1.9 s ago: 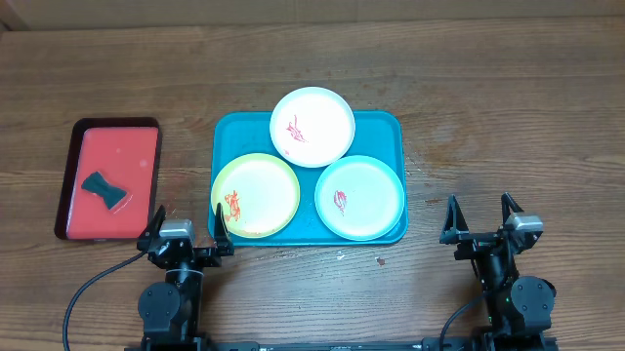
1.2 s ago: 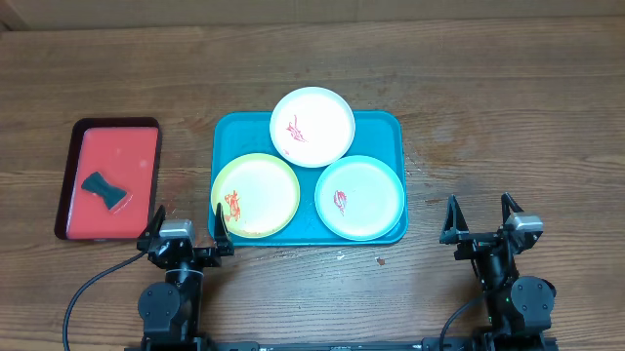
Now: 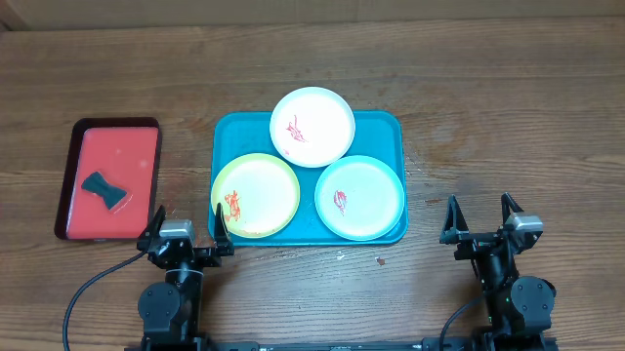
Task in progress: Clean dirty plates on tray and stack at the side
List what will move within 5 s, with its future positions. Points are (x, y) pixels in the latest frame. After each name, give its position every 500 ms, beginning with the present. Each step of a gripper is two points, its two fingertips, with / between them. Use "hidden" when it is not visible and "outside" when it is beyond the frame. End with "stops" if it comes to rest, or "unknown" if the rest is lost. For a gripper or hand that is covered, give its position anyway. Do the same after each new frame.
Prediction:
robot's left gripper: (164, 208)/(216, 204) (164, 208)/(216, 204) (164, 208)/(216, 204) (164, 208)/(216, 204) (179, 207)/(225, 203) (185, 189)/(218, 200) (143, 195)/(198, 184) (102, 162)/(158, 131) (48, 191)/(81, 144) (69, 199)/(93, 160) (96, 203)/(119, 174)

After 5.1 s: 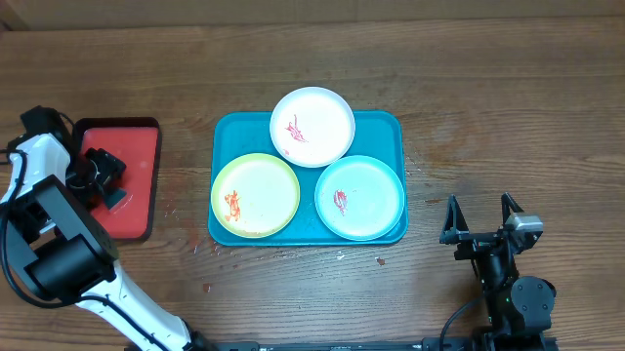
dark green sponge: (103, 190) (102, 190) hidden (103, 194) (101, 193) (102, 195) (102, 193) (103, 191) (91, 182) (89, 164) (80, 159)
robot's left gripper: (96, 206)/(119, 178) (100, 196)/(104, 191) (102, 213)/(120, 193) (99, 213)/(124, 185) (94, 196)/(102, 187) (87, 222)/(119, 188) (116, 205)/(117, 203) (102, 205)/(118, 187) (105, 200)/(105, 200) (80, 153)/(80, 153) (108, 185)/(108, 185)

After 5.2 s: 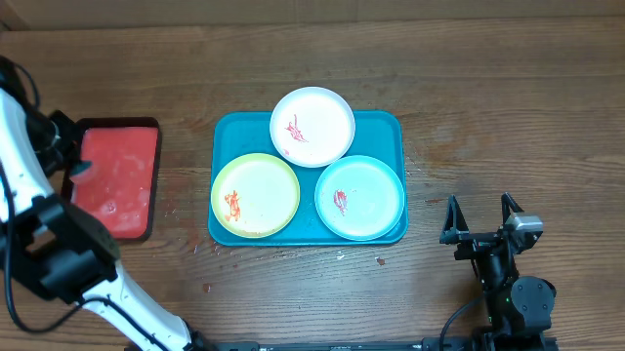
dark green sponge: (71, 162) (77, 140) (82, 119) (149, 149) (216, 180) (256, 198) stops
robot's left gripper: (77, 163)/(78, 163) (111, 186)/(111, 186) (87, 119)/(87, 119) (218, 153)/(219, 153) (263, 191)/(263, 191) (243, 202)/(266, 198) (176, 134)/(204, 125) (165, 145)/(215, 130) stops
robot's right gripper: (452, 197)/(503, 195) (452, 197)/(503, 195) (452, 197)/(503, 195) (452, 197)/(503, 195) (452, 197)/(503, 195) (452, 197)/(503, 195) (452, 197)/(503, 195) (450, 228)/(484, 189) (462, 190)/(510, 168) (379, 121)/(408, 117) (305, 149)/(324, 148)

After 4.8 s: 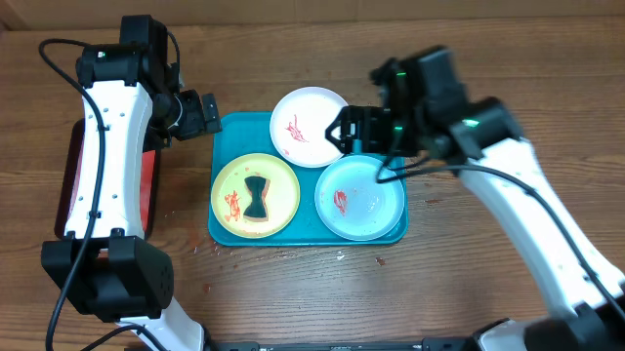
dark green sponge: (256, 198) (256, 198) (256, 198) (257, 198) (258, 198) (258, 198) (255, 198) (249, 199) (225, 191) (241, 184) (238, 187)
robot's left gripper: (165, 144)/(215, 129) (165, 145)/(215, 130) (167, 145)/(216, 130) (177, 147)/(226, 132) (201, 163)/(228, 155) (236, 193)/(257, 186) (251, 202)/(269, 196) (251, 202)/(252, 202) (214, 200)/(214, 200) (247, 178)/(247, 178) (243, 179)/(244, 179)
robot's right gripper: (326, 137)/(365, 138) (290, 172)/(310, 170) (292, 180)/(307, 178) (293, 185)/(308, 184) (299, 195)/(306, 194) stops

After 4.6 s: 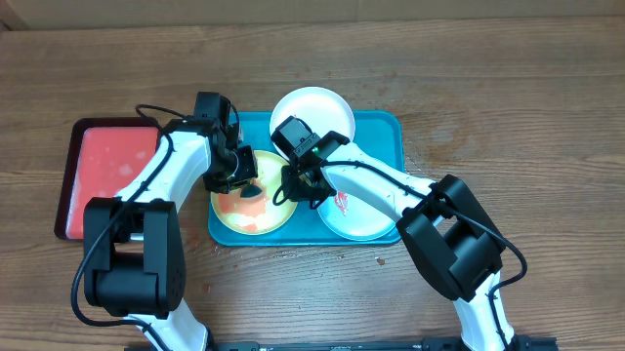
dark green sponge: (246, 182) (236, 188) (209, 192) (156, 196) (102, 199) (71, 201) (71, 200) stops
yellow plate: (254, 192) (254, 193) (255, 188) (256, 174) (258, 161) (258, 149) (257, 138) (250, 145) (297, 111) (358, 97) (402, 113)
robot's left gripper: (247, 181)/(248, 181) (243, 180)/(243, 180) (215, 198)/(215, 198) (185, 166)/(186, 166) (97, 182)/(97, 181) (67, 203)/(67, 202) (68, 201)/(68, 201) (68, 201)/(68, 201) (68, 201)/(68, 201) (70, 200)/(70, 200) (73, 195)/(73, 195)
robot's right gripper: (297, 193)/(305, 192) (298, 193)/(305, 193) (297, 194)/(305, 193) (299, 194)/(299, 194) (288, 153)/(288, 153) (289, 133)/(289, 132) (281, 123)/(281, 123) (275, 141)/(275, 141) (329, 99)/(329, 99) (462, 90)/(462, 90) (494, 126)/(494, 126)

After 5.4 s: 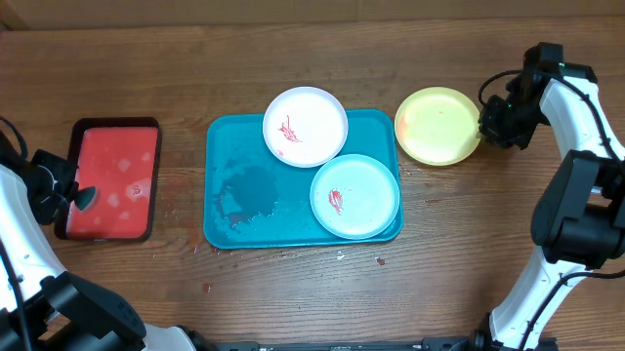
dark green sponge: (76, 195) (76, 195) (89, 183) (91, 182) (94, 181) (98, 178) (120, 169) (193, 158) (248, 169) (248, 169) (247, 159)
white plate: (306, 127) (306, 127) (306, 127) (284, 147) (262, 167) (246, 183) (250, 183) (250, 179) (249, 176) (249, 173) (251, 170)
robot's left gripper: (73, 196)/(73, 195) (73, 194)/(74, 194) (87, 182)/(88, 182) (88, 179)/(88, 179) (88, 179)/(88, 179) (98, 174)/(98, 174) (116, 166)/(116, 166) (205, 146)/(205, 146) (251, 173)/(252, 173) (229, 178)/(229, 178) (234, 160)/(234, 159)
robot's right gripper: (476, 136)/(483, 140) (429, 79)/(456, 93) (326, 95)/(359, 89) (330, 112)/(341, 109) (322, 132)/(322, 132) (282, 159)/(288, 157) (291, 166)/(293, 165) stops

